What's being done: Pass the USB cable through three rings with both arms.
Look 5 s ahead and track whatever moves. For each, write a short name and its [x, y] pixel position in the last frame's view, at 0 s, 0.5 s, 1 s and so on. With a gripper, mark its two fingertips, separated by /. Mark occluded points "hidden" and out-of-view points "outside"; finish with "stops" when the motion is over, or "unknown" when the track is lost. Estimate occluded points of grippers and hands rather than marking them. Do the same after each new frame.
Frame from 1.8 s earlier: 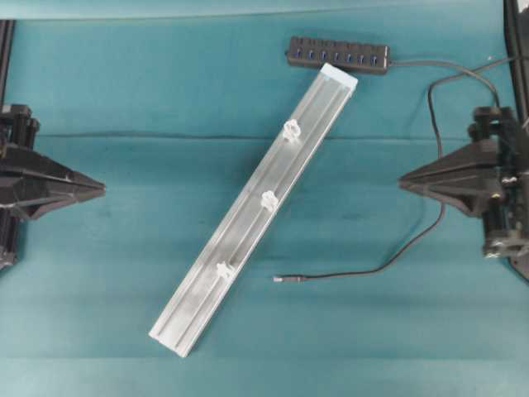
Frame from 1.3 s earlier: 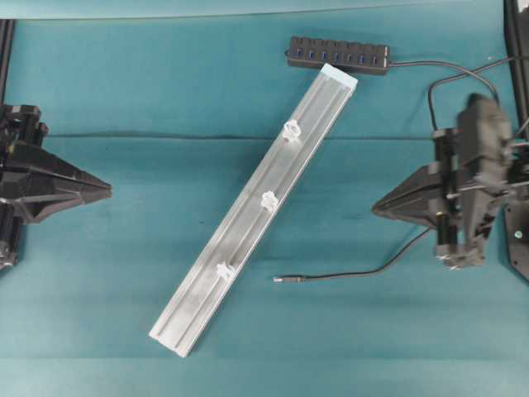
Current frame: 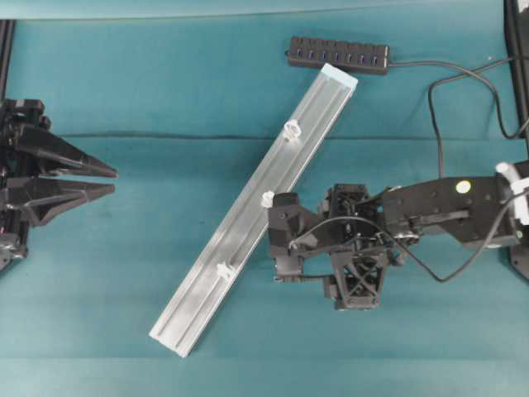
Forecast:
black USB cable: [441, 192] [441, 192] [441, 192] [441, 192] [441, 192] [441, 192] [441, 192] [442, 191] [444, 189] [452, 178] [461, 167]
robot's left gripper: [113, 163]/[108, 193] [112, 163]/[108, 193] [112, 163]/[108, 193] [113, 163]/[108, 193] [113, 163]/[108, 193] [111, 163]/[107, 193] [111, 162]/[106, 193] [109, 161]/[104, 191] [103, 159]/[98, 189] [103, 159]/[98, 189] [103, 165]/[98, 195]
robot's right gripper: [325, 291]/[321, 239] [313, 298]/[310, 249] [312, 299]/[309, 252] [310, 292]/[311, 260] [312, 304]/[311, 271] [312, 304]/[312, 272] [316, 309]/[316, 271] [322, 301]/[322, 274] [326, 290]/[326, 282] [328, 289]/[328, 282] [337, 271]/[336, 263]

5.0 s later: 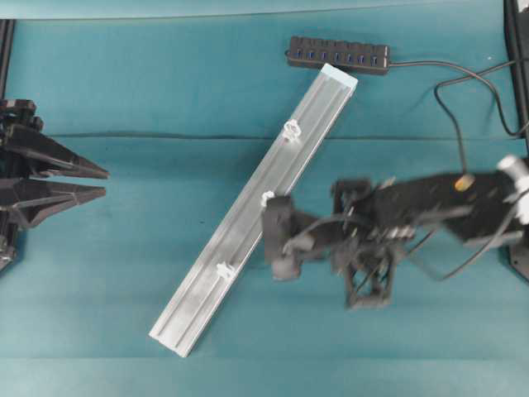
black USB cable: [461, 167] [441, 98] [443, 71] [435, 67] [427, 69] [422, 69] [422, 67] [422, 65] [415, 65] [406, 65] [401, 65]
robot's left gripper: [103, 165]/[98, 195] [99, 169]/[92, 200] [89, 163]/[82, 194] [82, 161]/[74, 192] [84, 159]/[77, 189] [86, 157]/[79, 188] [85, 154]/[77, 185] [87, 151]/[80, 181] [90, 153]/[84, 183] [94, 151]/[88, 181] [152, 130]/[152, 157]
robot's right gripper: [337, 270]/[336, 262] [363, 145]/[362, 136] [358, 69]/[356, 60] [348, 68]/[345, 60] [345, 81]/[341, 75] [342, 83]/[338, 77] [346, 88]/[341, 82] [343, 88]/[338, 82] [332, 100]/[327, 94] [319, 115]/[315, 110] [311, 122]/[307, 116]

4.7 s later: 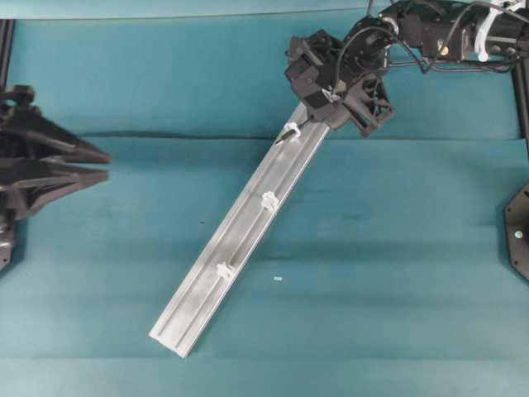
black USB cable: [402, 65] [400, 65] [399, 65] [398, 65] [398, 65] [398, 65] [398, 65] [397, 64] [394, 58] [390, 52] [387, 51]
robot's left gripper: [110, 149]/[105, 178] [185, 121]/[189, 163] [227, 111]/[243, 156] [255, 110]/[274, 151] [264, 121]/[282, 160] [277, 121]/[296, 158] [290, 130]/[297, 143] [292, 136]/[294, 140] [293, 139]/[296, 142] [288, 145]/[291, 148] [282, 147]/[285, 149]
robot's right gripper: [315, 120]/[310, 114] [311, 123]/[306, 118] [309, 124]/[304, 118] [306, 124]/[302, 119] [303, 123]/[299, 117] [303, 124]/[299, 118] [303, 124]/[299, 119] [305, 126]/[300, 120] [307, 132]/[301, 123] [315, 132]/[296, 91] [306, 155]/[285, 113]

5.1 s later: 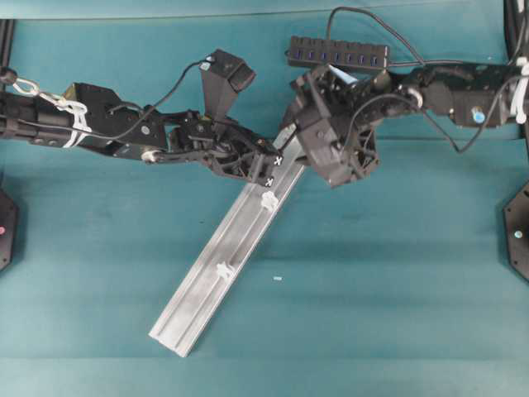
black USB cable: [387, 51] [387, 51] [387, 51] [385, 51] [385, 51] [383, 52] [379, 53] [375, 55] [370, 56] [364, 58] [364, 58]
robot's left gripper: [282, 150]/[285, 151] [284, 158]/[287, 160] [283, 158]/[286, 160] [279, 158]/[283, 161] [242, 152]/[268, 175] [201, 166]/[217, 206] [190, 162]/[203, 206] [176, 163]/[187, 207] [175, 166]/[184, 212] [179, 166]/[189, 211] [212, 168]/[222, 212]
robot's right gripper: [301, 159]/[280, 119] [302, 170]/[278, 138] [285, 155]/[281, 149] [283, 154]/[278, 148] [285, 154]/[280, 149] [289, 157]/[284, 152] [300, 163]/[294, 158] [296, 174]/[290, 168] [286, 186]/[280, 181] [278, 194]/[273, 189] [276, 193]/[271, 187]

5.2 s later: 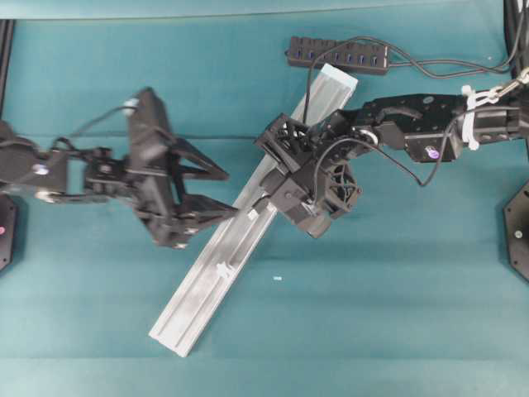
black USB cable: [364, 58] [364, 58] [364, 58] [364, 58] [364, 58] [362, 58] [354, 60] [347, 68] [345, 70] stops
robot's left gripper: [229, 174]/[241, 216] [250, 187]/[267, 220] [254, 194]/[269, 220] [265, 204]/[268, 209] [265, 204]/[268, 209] [265, 205]/[268, 209] [250, 210]/[253, 212] [243, 226]/[246, 229] [241, 230]/[244, 233] [240, 231]/[243, 234] [237, 228]/[246, 238]
robot's right gripper: [276, 192]/[270, 187] [273, 191]/[268, 186] [273, 191]/[267, 185] [273, 191]/[268, 186] [272, 191]/[266, 185] [289, 206]/[260, 169] [284, 202]/[258, 164] [273, 213]/[251, 171] [268, 236]/[247, 201] [255, 221]/[251, 215] [255, 222]/[251, 216]

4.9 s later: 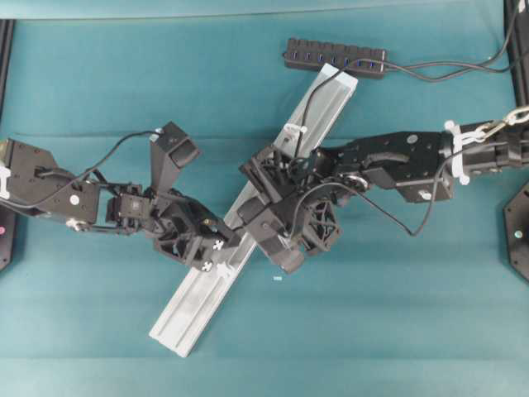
black USB cable: [344, 71] [344, 71] [342, 75] [339, 89] [336, 95] [333, 102] [331, 108] stops
robot's left gripper: [239, 231]/[243, 235] [220, 220]/[241, 253] [172, 238]/[187, 280] [159, 251]/[168, 296] [158, 251]/[168, 295] [171, 254]/[178, 297] [195, 266]/[205, 303] [210, 268]/[223, 303] [217, 282]/[219, 287] stops
robot's right gripper: [255, 222]/[250, 216] [262, 221]/[257, 216] [258, 228]/[252, 223] [248, 244]/[242, 240] [238, 259]/[232, 254] [231, 266]/[225, 261] [230, 266]/[225, 261] [230, 266]/[225, 260] [231, 266]/[225, 261] [231, 265]/[225, 260] [248, 272]/[217, 242]

